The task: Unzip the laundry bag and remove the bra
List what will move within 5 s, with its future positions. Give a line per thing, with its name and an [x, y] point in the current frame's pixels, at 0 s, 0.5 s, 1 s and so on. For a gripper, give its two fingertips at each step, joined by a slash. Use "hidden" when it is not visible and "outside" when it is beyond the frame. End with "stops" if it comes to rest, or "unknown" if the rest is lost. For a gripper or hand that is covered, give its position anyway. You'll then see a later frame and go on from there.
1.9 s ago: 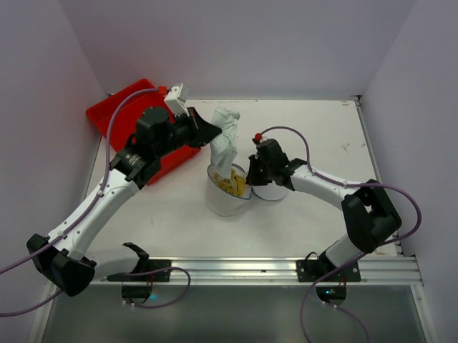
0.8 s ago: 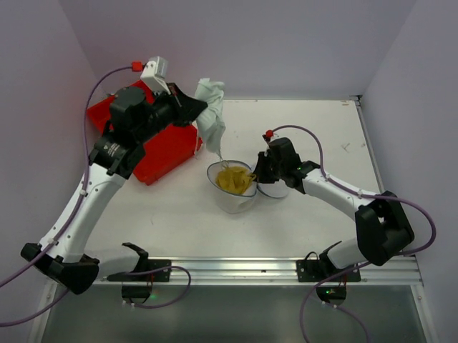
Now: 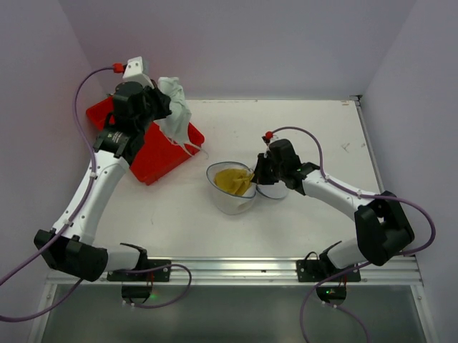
pale mint bra: [175, 112] [152, 119] [138, 125] stops
mustard yellow bra: [233, 182] [233, 182] [234, 181] [235, 181] [235, 181] [234, 183] [234, 185] [220, 153] [180, 137] [166, 139] [164, 138]
robot's left gripper: [168, 97]/[168, 97] [137, 89]/[137, 89] [123, 113]/[140, 105] [187, 121]/[209, 118] [233, 170]/[254, 172] [232, 175]/[253, 177] [244, 178]/[244, 178] [235, 157]/[235, 157] [171, 112]/[171, 112] [162, 136]/[171, 136] [179, 141]/[199, 139]

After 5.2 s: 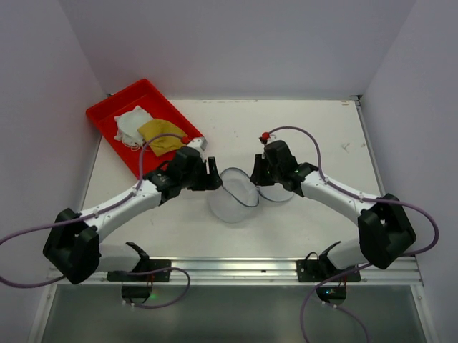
white mesh laundry bag: [246, 194] [245, 194] [244, 194] [241, 190] [240, 183] [233, 193] [232, 201] [230, 195] [233, 192] stops
robot's left gripper: [206, 182]/[221, 181] [207, 199]/[219, 198] [205, 200]/[218, 199] [204, 199]/[216, 198] [210, 187]/[217, 186] [217, 190]/[221, 190] [213, 195]/[217, 194] [203, 193]/[208, 191] [180, 172]/[200, 165] [149, 152]/[173, 144] [89, 161]/[118, 150]
robot's right gripper: [251, 179]/[255, 179] [270, 173]/[286, 177] [277, 183]/[290, 191] [278, 186]/[278, 186] [269, 162]/[269, 162] [234, 186]/[234, 186] [220, 203]/[220, 203] [222, 206]/[223, 206] [216, 197]/[230, 191] [257, 144]/[280, 142] [342, 151]/[371, 158]

